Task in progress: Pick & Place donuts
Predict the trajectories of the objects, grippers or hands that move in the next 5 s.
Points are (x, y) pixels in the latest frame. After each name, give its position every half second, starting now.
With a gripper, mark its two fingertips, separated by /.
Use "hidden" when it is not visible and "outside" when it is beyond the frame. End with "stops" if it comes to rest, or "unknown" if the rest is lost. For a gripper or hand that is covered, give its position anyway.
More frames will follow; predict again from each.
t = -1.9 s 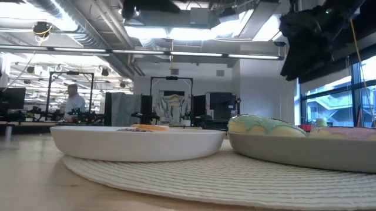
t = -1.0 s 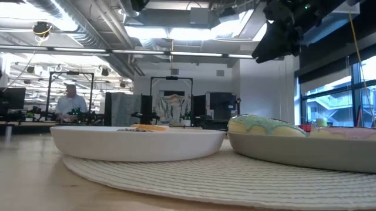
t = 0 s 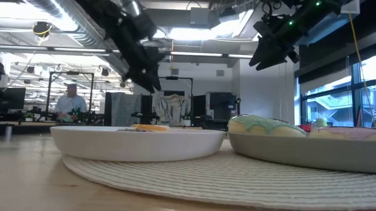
large white-iced donut with blue drizzle: (157, 128) (157, 128) (157, 128) (171, 113) (185, 98) (203, 65) (214, 42) (214, 41) (220, 42) (248, 50) (285, 66)
robot's left gripper: (154, 92)/(160, 90) (153, 119)/(162, 116) (144, 124)/(153, 123) (145, 128)/(154, 127) (156, 126)/(160, 125) (205, 60)/(207, 58) (209, 42)/(210, 41) (209, 42)/(211, 41) (204, 43)/(210, 39) (189, 44)/(196, 34) (189, 47)/(197, 36)
robot's right gripper: (249, 66)/(256, 70) (250, 67)/(256, 70) (250, 67)/(256, 71) (250, 67)/(256, 71) (250, 67)/(256, 70) (231, 48)/(235, 51) (216, 45)/(222, 49) (218, 43)/(221, 45) (220, 44)/(221, 45) (253, 52)/(253, 54) (308, 42)/(307, 46)

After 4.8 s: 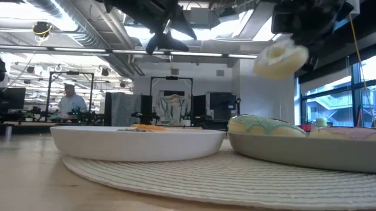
large white-iced donut with blue drizzle: (281, 60) (292, 75) (294, 85) (290, 95) (293, 111) (294, 112) (296, 114) stops
white plate: (138, 144) (138, 144) (138, 144) (137, 144) (135, 143) (131, 143) stops
robot's right gripper: (296, 50)/(296, 53) (303, 37)/(301, 42) (311, 79)/(310, 84) (312, 86)/(311, 91) (313, 106)/(312, 111) (316, 99)/(314, 117) (327, 103)/(329, 122) (329, 96)/(331, 117) (313, 70)/(314, 90) (303, 104)/(310, 110) (303, 124)/(311, 126)

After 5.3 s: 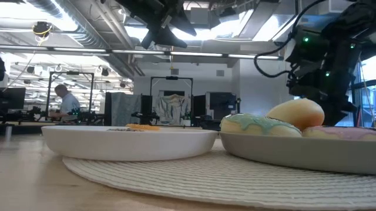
small chocolate donut: hidden (317, 121) (261, 74) (229, 50) (211, 33) (204, 25) (201, 22) (200, 22) (199, 22) (184, 37) (182, 62)
robot's left gripper: (186, 46)/(195, 37) (186, 47)/(195, 37) (187, 48)/(194, 39) (200, 24)/(204, 18) (198, 36)/(203, 33) (200, 27)/(204, 25) (196, 26)/(200, 23) (200, 24)/(200, 24) (195, 21)/(195, 21) (174, 34)/(174, 34) (169, 56)/(169, 56)
robot's right gripper: (308, 137)/(315, 138) (308, 137)/(310, 137) (254, 79)/(255, 80) (230, 51)/(231, 52) (211, 35)/(212, 36) (208, 23)/(209, 25) (204, 23)/(205, 25) (204, 24)/(205, 25) (211, 9)/(216, 17) (228, 16)/(233, 25) (229, 25)/(233, 34)

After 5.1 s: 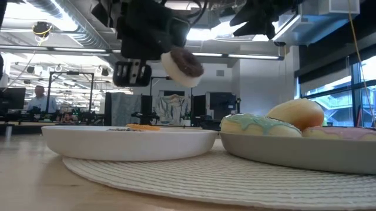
small chocolate donut: (182, 67) (177, 102) (173, 122) (172, 121) (172, 121) (169, 123) (164, 124) stops
robot's left gripper: (169, 58)/(169, 58) (157, 108)/(157, 108) (165, 116)/(167, 114) (160, 114)/(163, 112) (159, 115)/(163, 110) (156, 117)/(167, 104) (153, 102)/(164, 90) (162, 69)/(169, 59) (177, 69)/(183, 61) (177, 75)/(182, 68) (176, 76)/(180, 70)
robot's right gripper: (230, 26)/(234, 35) (231, 28)/(235, 37) (232, 30)/(235, 38) (232, 31)/(236, 39) (232, 31)/(236, 39) (232, 31)/(236, 39) (233, 33)/(237, 41) (240, 46)/(245, 51) (260, 81)/(269, 82) (271, 119)/(280, 119) (274, 133)/(282, 132)

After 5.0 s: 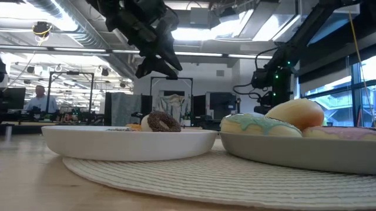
small purple sprinkled donut: hidden hidden hidden (257, 107) (233, 76) (217, 48) (211, 34) (210, 35) stops
robot's left gripper: (176, 76)/(180, 70) (176, 76)/(180, 70) (176, 76)/(180, 70) (176, 76)/(181, 70) (193, 49)/(197, 40) (201, 32)/(205, 25) (201, 32)/(205, 25) (198, 37)/(206, 22) (198, 38)/(207, 21) (197, 37)/(205, 25) (200, 33)/(202, 30)
robot's right gripper: (274, 133)/(282, 132) (279, 133)/(282, 133) (281, 133)/(281, 133) (264, 112)/(264, 112) (236, 76)/(236, 76) (219, 45)/(219, 45) (215, 34)/(215, 34) (215, 34)/(215, 34) (212, 30)/(212, 30) stops

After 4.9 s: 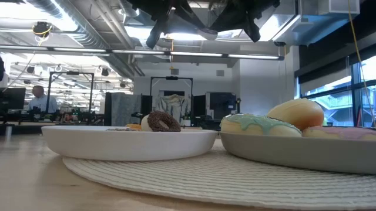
small purple sprinkled donut: (207, 33) (207, 34) (203, 35) (139, 64) (116, 72) (120, 75) (131, 82) (115, 108) (114, 114) (113, 115) (109, 118)
robot's left gripper: (199, 34)/(203, 29) (201, 32)/(201, 31) (197, 36)/(197, 35) (134, 58)/(134, 57) (108, 63)/(108, 62) (114, 66)/(114, 66) (131, 69)/(131, 69) (104, 103)/(104, 102) (107, 109)/(108, 106) (104, 112)/(106, 109) (98, 118)/(102, 110)
robot's right gripper: (212, 30)/(212, 30) (212, 29)/(213, 31) (226, 20)/(231, 32) (243, 18)/(247, 30) (239, 28)/(243, 39) (237, 30)/(242, 41) stops

